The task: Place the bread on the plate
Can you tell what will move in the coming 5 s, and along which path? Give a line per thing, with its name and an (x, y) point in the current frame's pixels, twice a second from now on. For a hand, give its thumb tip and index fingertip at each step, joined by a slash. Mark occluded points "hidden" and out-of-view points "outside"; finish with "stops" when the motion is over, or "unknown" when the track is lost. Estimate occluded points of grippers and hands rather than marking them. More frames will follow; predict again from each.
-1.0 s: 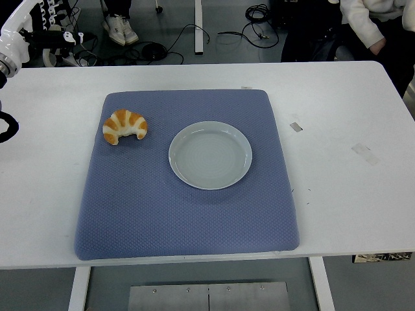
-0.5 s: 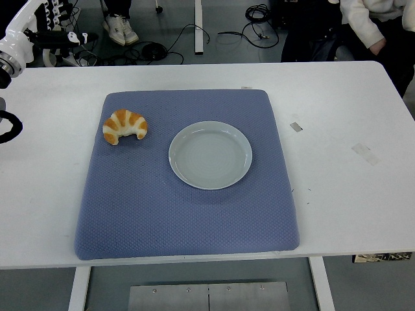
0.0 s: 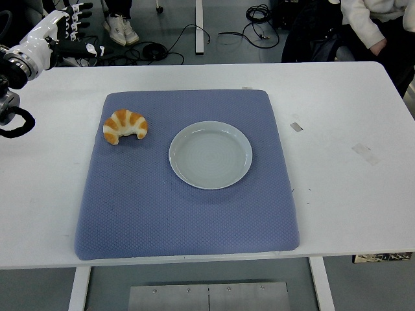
five-fingered robot hand: (113, 51)/(93, 5) (131, 74)/(118, 26) (139, 102)/(129, 55) (142, 126)/(138, 80) (137, 136)/(138, 90) (128, 134)/(132, 88) (121, 136)/(127, 91) (123, 135)/(131, 90) (131, 134)/(139, 95) (129, 137)/(138, 103) (132, 135)/(141, 103)

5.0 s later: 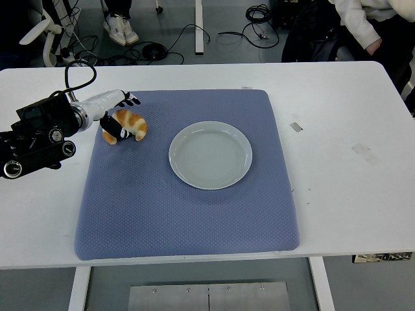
croissant bread: (124, 126) (125, 126) (125, 128) (126, 128) (135, 118) (170, 109) (198, 115) (207, 129) (207, 140) (207, 145) (208, 147)
five-fingered robot hand: (132, 135)/(141, 103) (134, 137)/(143, 110) (134, 135)/(142, 117) (135, 133)/(142, 116) (145, 121)/(151, 105) (181, 113)/(187, 95) (208, 120)/(216, 102) (216, 135)/(225, 118) (217, 146)/(226, 130) (216, 153)/(227, 133) (212, 153)/(228, 109)

